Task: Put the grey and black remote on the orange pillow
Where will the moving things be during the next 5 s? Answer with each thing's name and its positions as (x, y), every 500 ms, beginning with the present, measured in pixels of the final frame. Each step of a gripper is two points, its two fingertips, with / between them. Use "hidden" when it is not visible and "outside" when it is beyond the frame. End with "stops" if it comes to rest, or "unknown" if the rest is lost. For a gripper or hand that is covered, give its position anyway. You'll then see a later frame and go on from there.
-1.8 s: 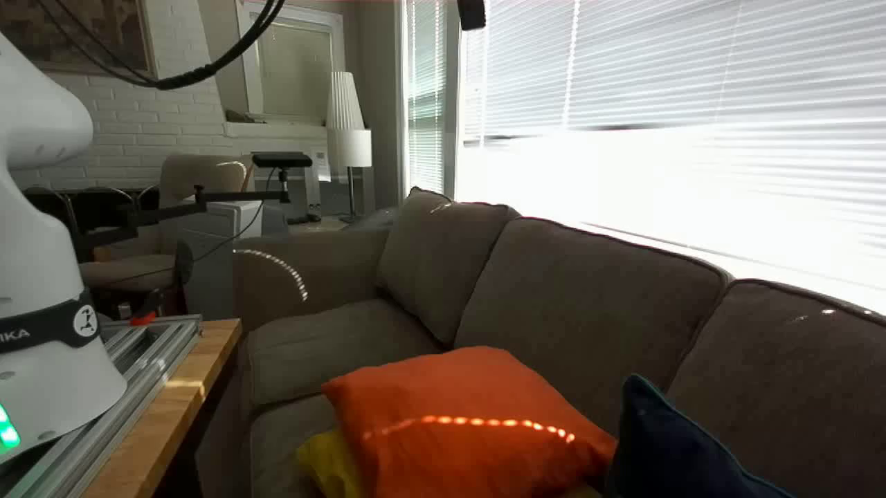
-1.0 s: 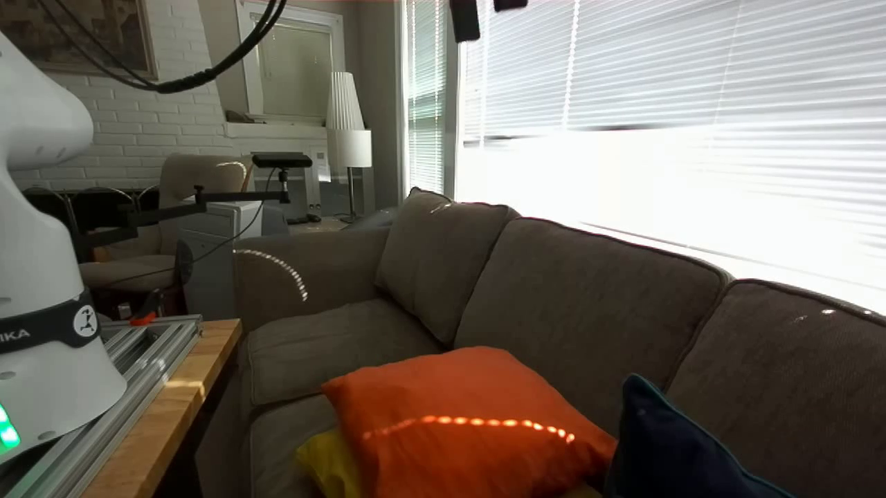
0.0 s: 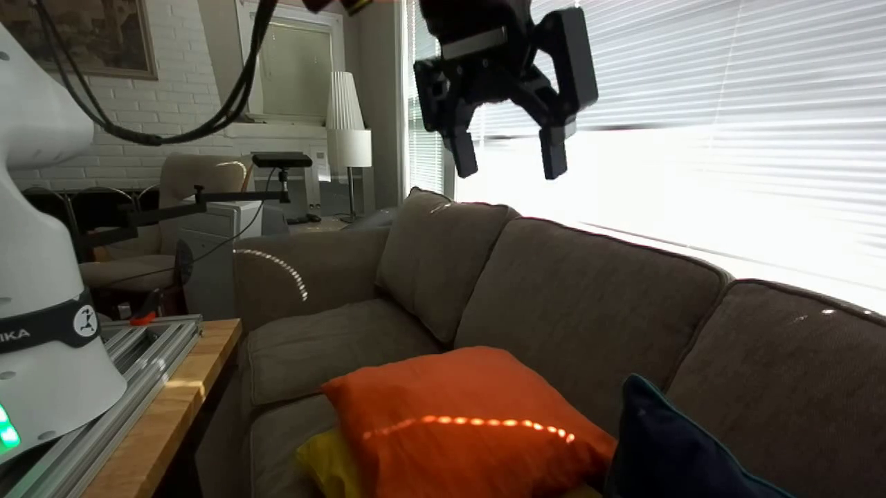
gripper: (555, 178)/(474, 178) (542, 273)/(472, 257) (545, 282)/(475, 264) (476, 401)/(438, 345) (453, 405)/(407, 358) (466, 447)/(417, 400) (487, 444)/(441, 400) (486, 468)/(441, 420) outside/(450, 479) outside outside

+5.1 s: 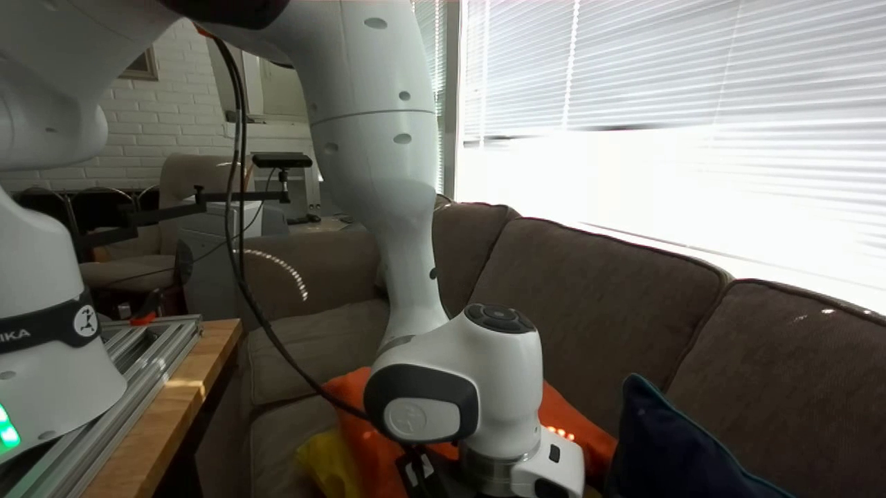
black remote: hidden hidden hidden hidden hidden hidden hidden hidden (586, 461) (547, 418) (516, 380)
gripper: outside outside outside outside outside outside outside outside outside/(549, 495) (555, 435)/(521, 422) (535, 399)/(499, 395)

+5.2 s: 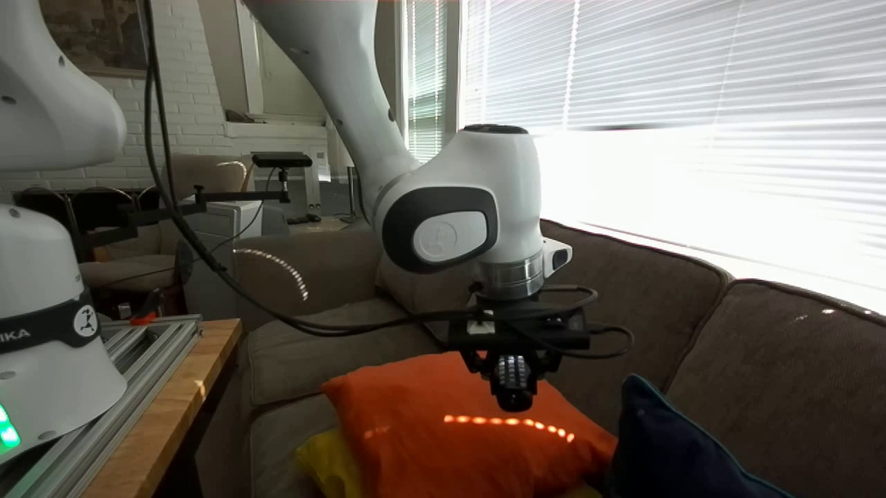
black remote: (512, 372) (517, 364) (511, 368) (498, 370) (492, 383) (494, 390) stops
gripper: (531, 391)/(496, 391) (539, 381)/(506, 386) (534, 383)/(504, 391) (524, 381)/(499, 391) (526, 386)/(494, 400) (535, 379)/(491, 396) (550, 392)/(492, 395) (551, 402)/(489, 398) (560, 449)/(497, 430) outside/(502, 467) outside

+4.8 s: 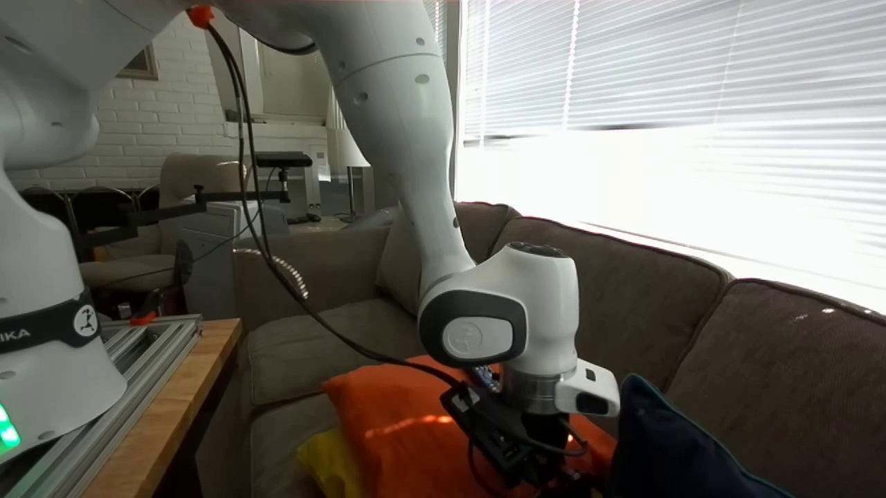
gripper: outside/(515, 488) outside outside outside outside outside outside outside outside outside outside

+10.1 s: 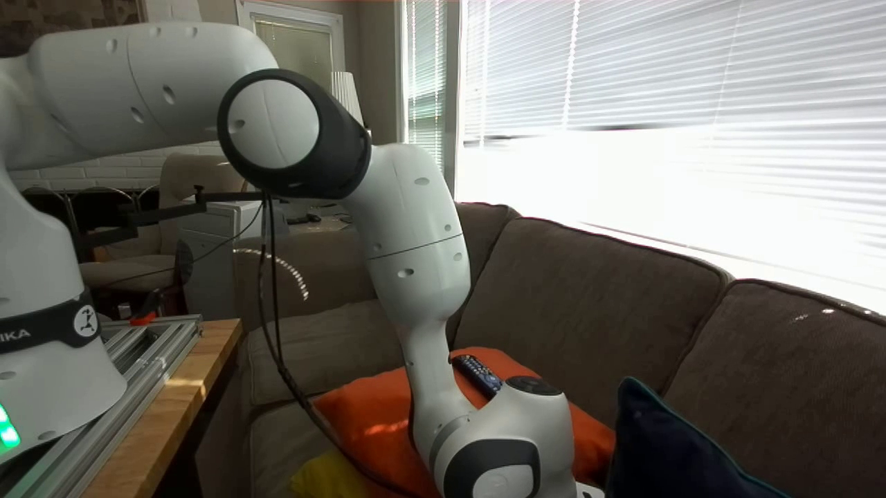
grey remote: hidden hidden hidden hidden hidden (599, 448) (575, 430) (545, 408) (515, 386) (484, 379) (455, 376)
gripper: outside outside outside outside outside (610, 496)/(573, 479) (607, 447)/(567, 437) (572, 402)/(533, 401) (536, 400)/(500, 407) (512, 392)/(483, 406) (485, 388)/(461, 404)

